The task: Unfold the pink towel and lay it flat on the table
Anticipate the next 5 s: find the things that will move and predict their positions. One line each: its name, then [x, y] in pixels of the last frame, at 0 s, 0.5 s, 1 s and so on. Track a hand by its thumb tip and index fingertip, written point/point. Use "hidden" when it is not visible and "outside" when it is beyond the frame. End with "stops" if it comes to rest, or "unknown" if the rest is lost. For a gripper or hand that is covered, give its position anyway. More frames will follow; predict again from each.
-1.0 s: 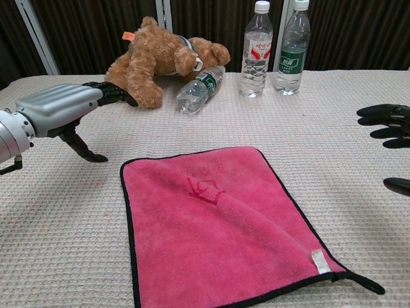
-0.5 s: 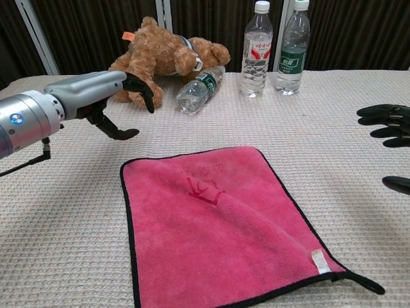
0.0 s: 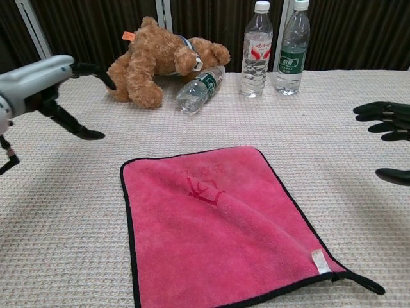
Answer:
left robot hand: [104, 136]/[115, 89] [24, 137]/[33, 87] [15, 133]/[24, 79] [18, 135]/[28, 81] [22, 140]/[34, 86] [24, 142]/[36, 88] [26, 143]/[38, 89] [27, 143]/[40, 88] [28, 144]/[41, 88] stops
right robot hand: [376, 172]/[354, 111] [321, 154]/[299, 110] [259, 173]/[247, 131] [254, 171]/[245, 136] [255, 164]/[247, 142] [252, 163]/[245, 145] [250, 163]/[244, 146] [250, 162]/[246, 146] [249, 156]/[247, 142] [249, 150]/[249, 135] [251, 148]/[251, 134]

